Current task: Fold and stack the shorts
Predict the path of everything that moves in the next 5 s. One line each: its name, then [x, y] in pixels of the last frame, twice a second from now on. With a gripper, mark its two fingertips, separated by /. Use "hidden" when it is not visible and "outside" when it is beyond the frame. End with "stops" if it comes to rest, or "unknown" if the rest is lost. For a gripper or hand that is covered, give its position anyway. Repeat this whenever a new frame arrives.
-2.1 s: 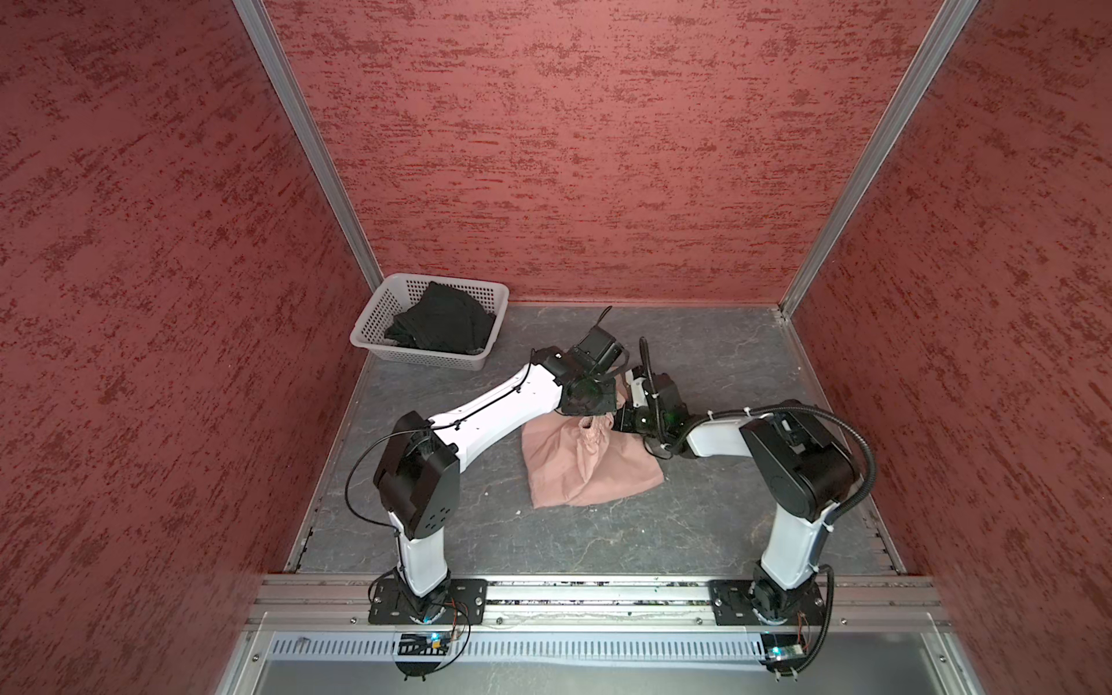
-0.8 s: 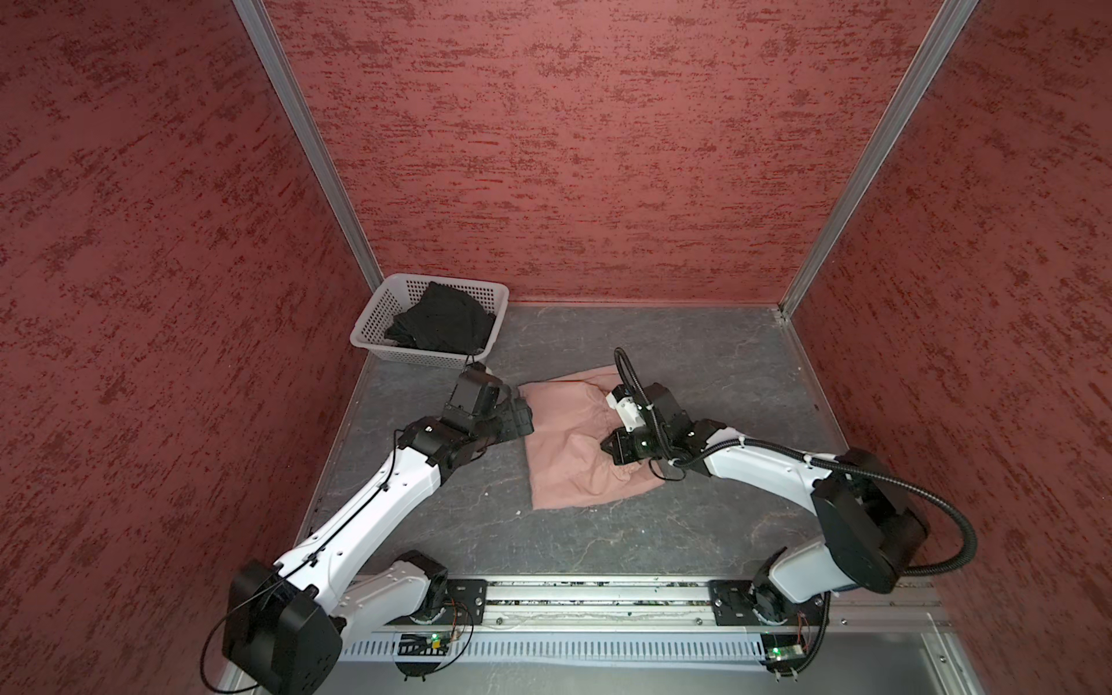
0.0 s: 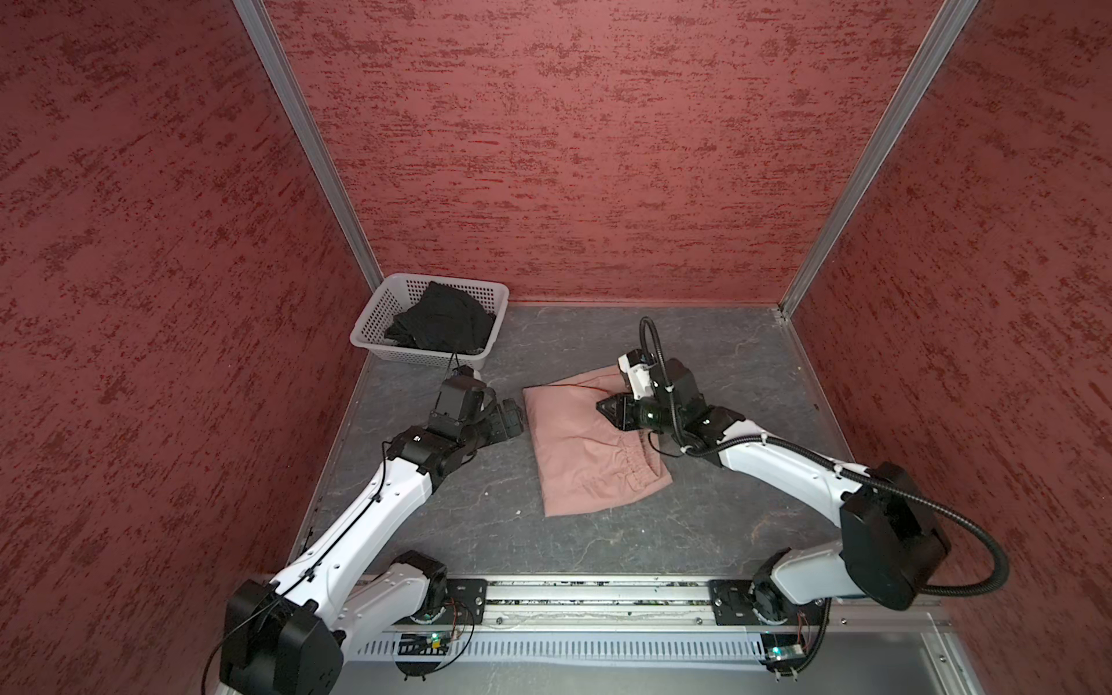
pink shorts: [592, 443] [592, 443] [596, 438] [601, 433] [615, 422] [660, 402] [681, 403] [688, 401] [708, 384] [719, 374] [729, 365]
robot's right gripper: [598, 406]/[605, 405] [626, 430]/[626, 430] [620, 414]/[631, 415] [588, 439]/[590, 438] [616, 422]/[616, 422] [675, 397]/[675, 397] [668, 389]/[668, 389] [685, 411]/[685, 411] [719, 379]/[719, 380] [712, 360]/[715, 362] [702, 390]/[702, 390]

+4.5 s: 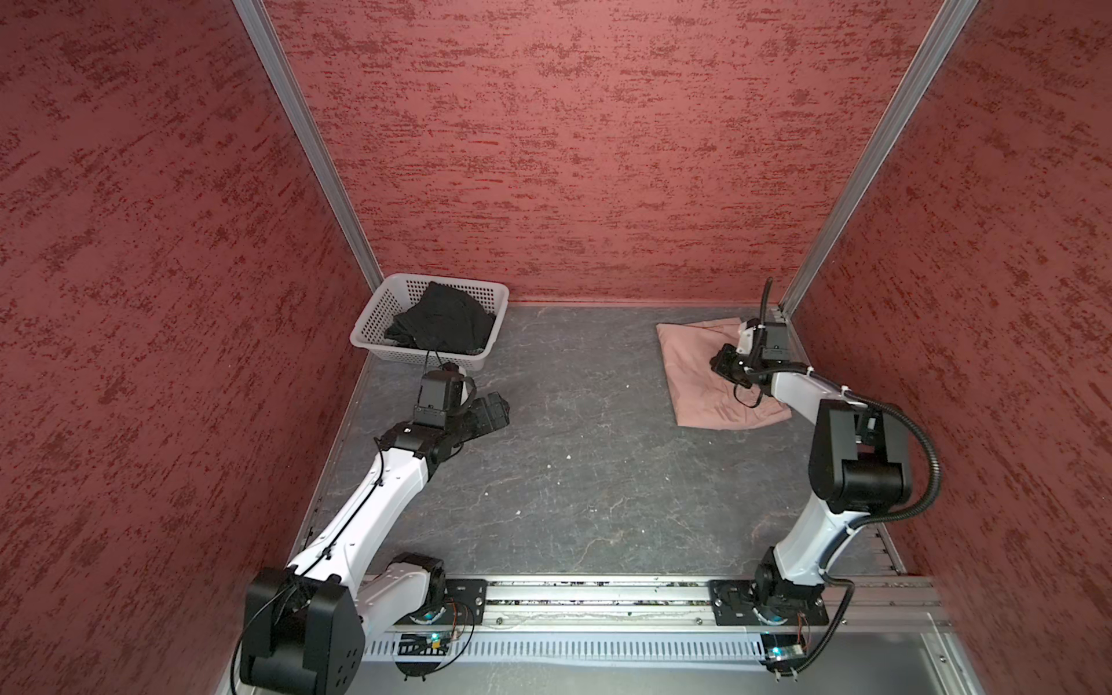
pink shorts: [719, 374] [729, 365] [736, 359] [738, 359] [738, 357] [740, 352] stops
robot's left gripper: [469, 421]/[507, 406] [471, 422]/[509, 407] [468, 419]/[505, 403] [462, 407]/[500, 393] [456, 402]/[496, 389] [421, 356]/[464, 343] [416, 317]/[458, 311] [424, 314]/[462, 316] [427, 329]/[461, 331] [438, 329]/[444, 329] [436, 275]/[442, 275]
robot's right gripper: [712, 360]/[715, 362] [702, 390]/[702, 390] [725, 366]/[725, 366] [736, 365]/[736, 365] [744, 396]/[745, 396] [750, 383]/[751, 384] [706, 355]/[715, 359] [663, 388]/[676, 391] [647, 387]/[661, 388] stops

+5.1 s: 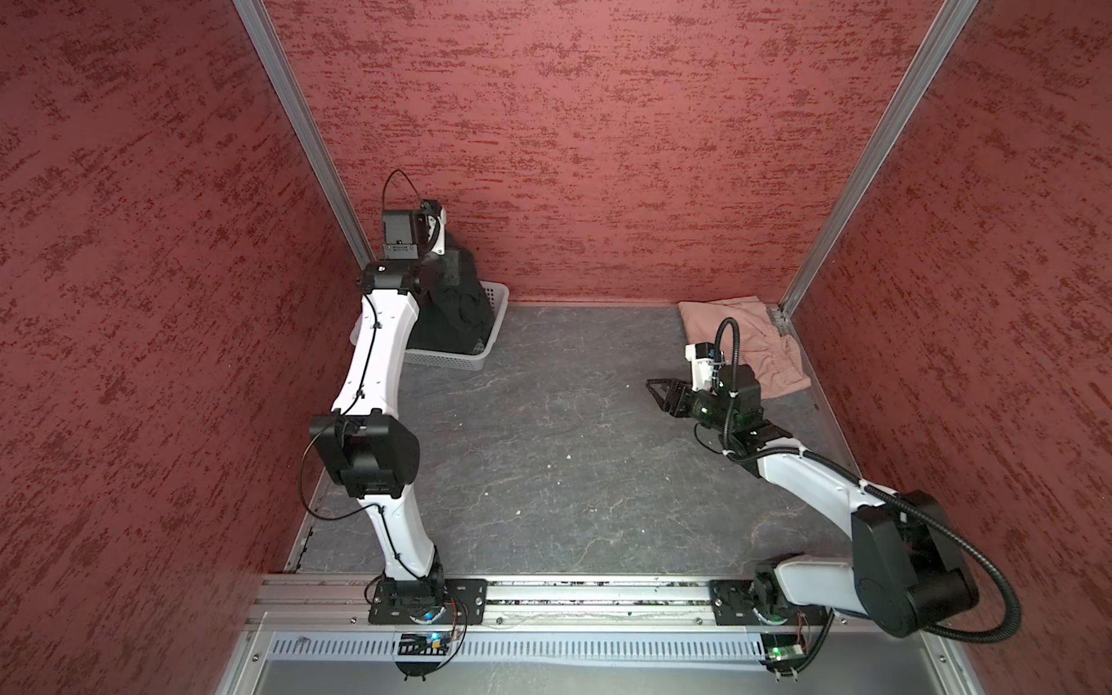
black shorts: [447, 302] [584, 286] [599, 385] [581, 424] [565, 434] [554, 439] [556, 442] [572, 438] [581, 435] [588, 429] [591, 429]
robot's left gripper: [445, 258]/[452, 259] [552, 227]/[560, 232] [544, 350]/[551, 351] [493, 369]/[536, 372] [450, 411]/[490, 397] [473, 407]/[509, 392] [445, 390]/[491, 381] [462, 411]/[508, 408] [514, 431]/[554, 446] [515, 434]/[551, 452] [516, 449]/[539, 460]
robot's right gripper: [647, 382]/[661, 383] [651, 379]/[667, 380] [690, 378]/[713, 385] [651, 394]/[678, 389] [551, 433]/[569, 409] [531, 448]/[538, 439] [571, 412]/[572, 411] [586, 388]/[587, 388] [581, 377]/[582, 376] [588, 377]/[589, 377] [591, 377]/[594, 376]

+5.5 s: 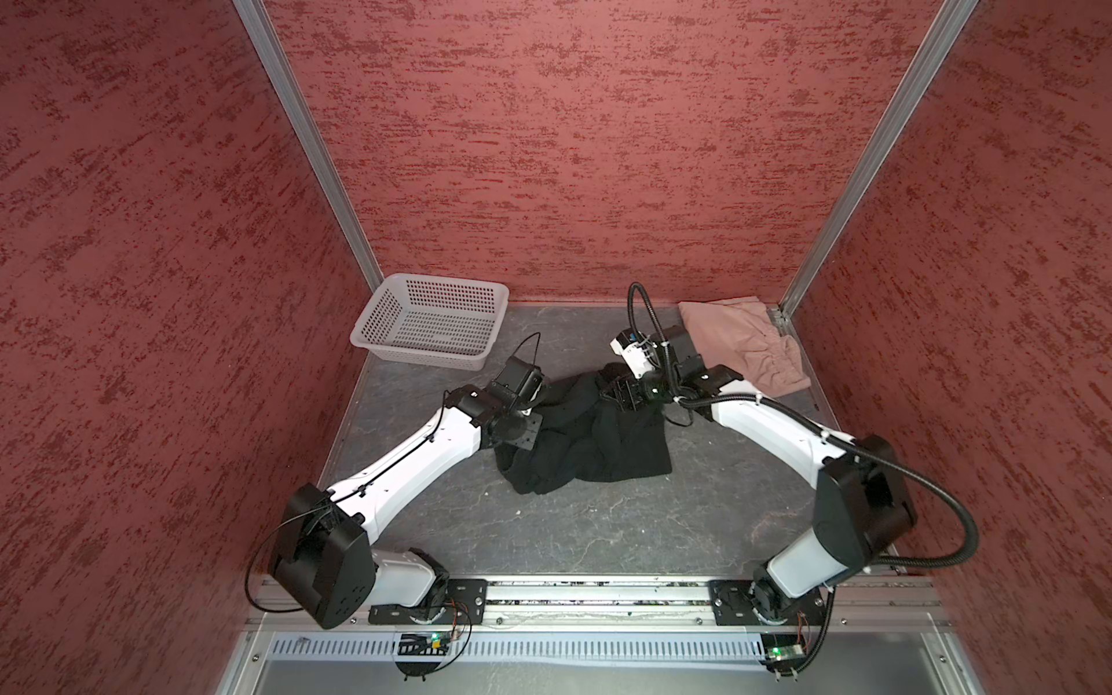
black shorts: [586, 433] [582, 427] [583, 424] [590, 399] [597, 388] [603, 405] [587, 416] [573, 422] [573, 422] [573, 422] [582, 429]
robot's left gripper: [519, 427]/[530, 431] [519, 421]/[521, 422] [504, 404]/[506, 405] [484, 348]/[487, 348] [481, 308]/[485, 310] [491, 321]/[494, 323] [465, 366]/[467, 366] [469, 341]/[498, 344] [453, 365]/[499, 363] [458, 427]/[501, 418] [451, 442]/[493, 429]
robot's right gripper: [602, 394]/[622, 383] [607, 459]/[632, 445] [619, 436]/[619, 436] [679, 359]/[680, 359] [778, 301]/[779, 301] [769, 286]/[771, 286] [666, 326]/[667, 325] [635, 317]/[658, 313] [660, 388]/[688, 389] [641, 486]/[664, 489] [658, 503]/[659, 503]

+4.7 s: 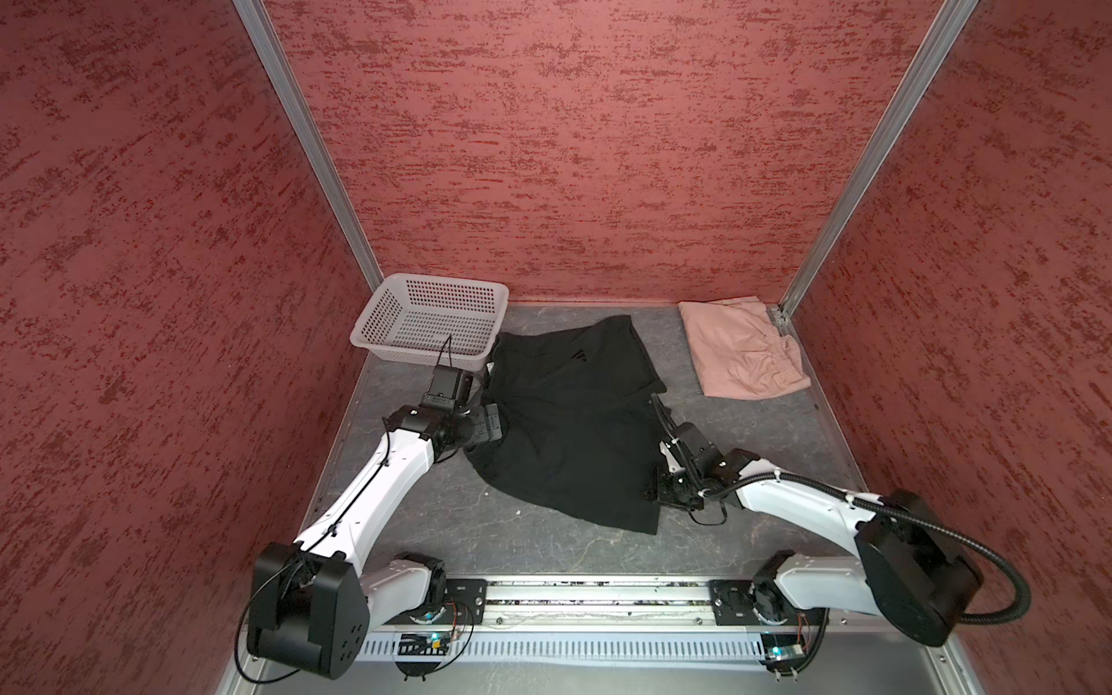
black shorts: [573, 422] [588, 434] [592, 437] [592, 438] [591, 437] [586, 433] [583, 426] [582, 408] [566, 403] [559, 389] [559, 389]
robot's left gripper: [453, 435]/[496, 424] [456, 447]/[498, 433] [476, 466]/[516, 452] [486, 474]/[522, 462] [503, 471]/[504, 471] [491, 485]/[492, 484] [482, 474]/[483, 473] [472, 444]/[473, 443] [458, 428]/[459, 427] [436, 415]/[471, 393] [428, 410]/[464, 386]
robot's right gripper: [643, 496]/[660, 500] [677, 512]/[678, 512] [685, 502]/[711, 512] [673, 540]/[700, 551] [675, 544]/[685, 549] [704, 512]/[705, 513] [724, 461]/[725, 461] [690, 366]/[691, 366] [638, 338]/[639, 337] [615, 321]/[640, 316] [645, 379]/[677, 381]

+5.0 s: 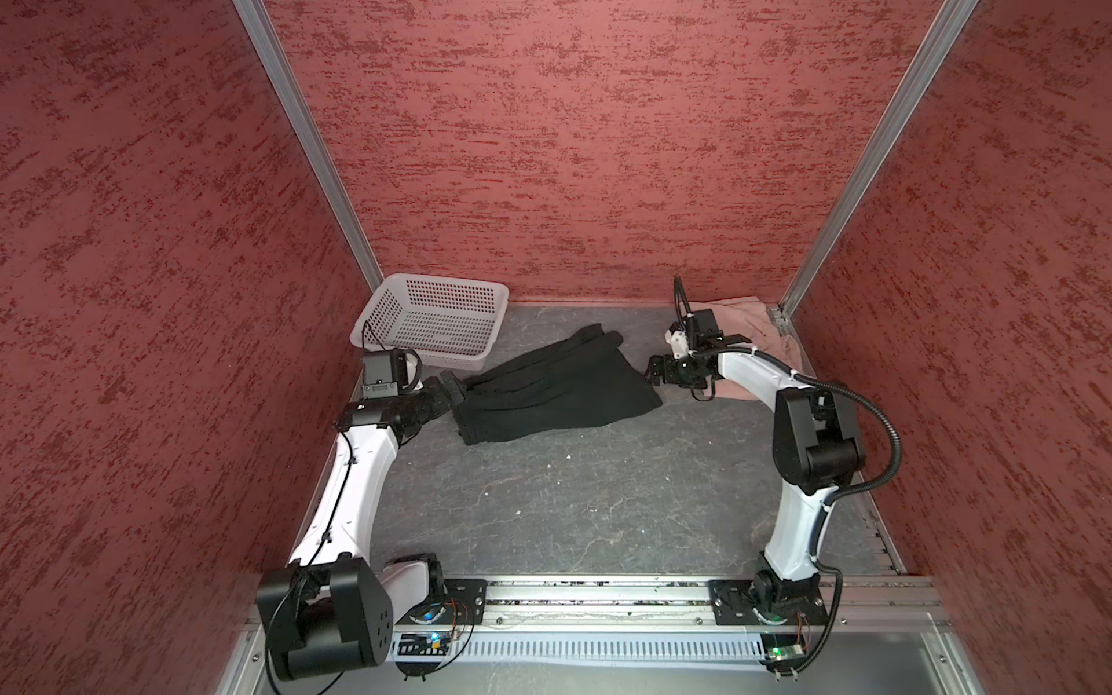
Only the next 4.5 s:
black shorts: [559, 389] [559, 389] [559, 389] [584, 408] [594, 415] [594, 415] [593, 413] [588, 410] [581, 410] [577, 410]
robot's left gripper: [428, 410]/[464, 386] [435, 424]/[469, 399] [434, 420]/[469, 396] [451, 412]/[491, 396] [481, 419]/[519, 413] [505, 406]/[540, 402] [514, 367]/[547, 364] [496, 373]/[529, 365] [495, 338]/[530, 331] [433, 406]/[466, 384]
robot's right gripper: [645, 378]/[677, 381] [633, 383]/[658, 389] [646, 402]/[646, 402] [680, 444]/[681, 445] [688, 421]/[706, 427] [643, 410]/[658, 415] [627, 377]/[641, 381] [631, 359]/[645, 366] [633, 356]/[649, 361] [573, 428]/[595, 418]

